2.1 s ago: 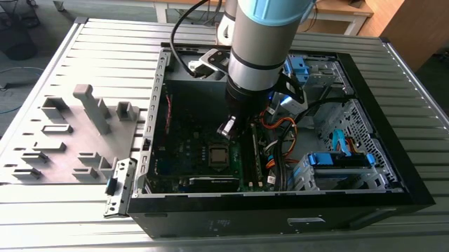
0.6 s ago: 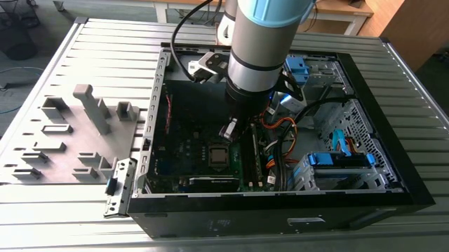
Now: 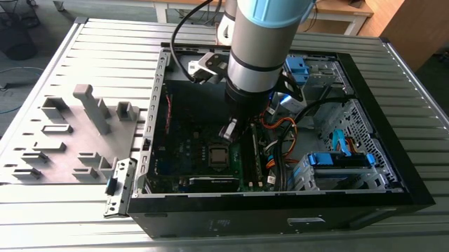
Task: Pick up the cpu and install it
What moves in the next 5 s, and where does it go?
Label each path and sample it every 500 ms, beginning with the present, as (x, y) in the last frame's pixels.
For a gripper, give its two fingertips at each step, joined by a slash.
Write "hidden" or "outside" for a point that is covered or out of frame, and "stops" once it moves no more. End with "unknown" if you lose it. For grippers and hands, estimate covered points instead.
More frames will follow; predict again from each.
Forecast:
gripper: (239, 140)/(238, 140) (239, 141)/(238, 142) (238, 143)/(238, 143) (238, 144)/(238, 145) (238, 147)/(238, 147) (239, 150)/(238, 150) stops

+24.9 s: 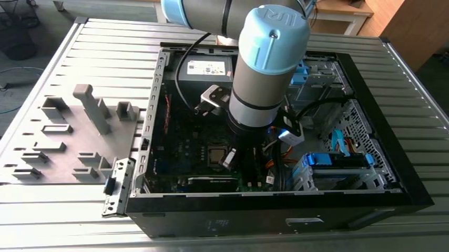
gripper: (240, 166)/(240, 167) (240, 167)/(240, 167) (240, 166)/(240, 166) (241, 164)/(241, 164) (242, 161)/(241, 161) (242, 159)/(242, 159) (239, 159)/(239, 160) (232, 159)/(232, 159) (227, 154)/(227, 154) (227, 152)/(227, 153) (227, 151)/(227, 151)

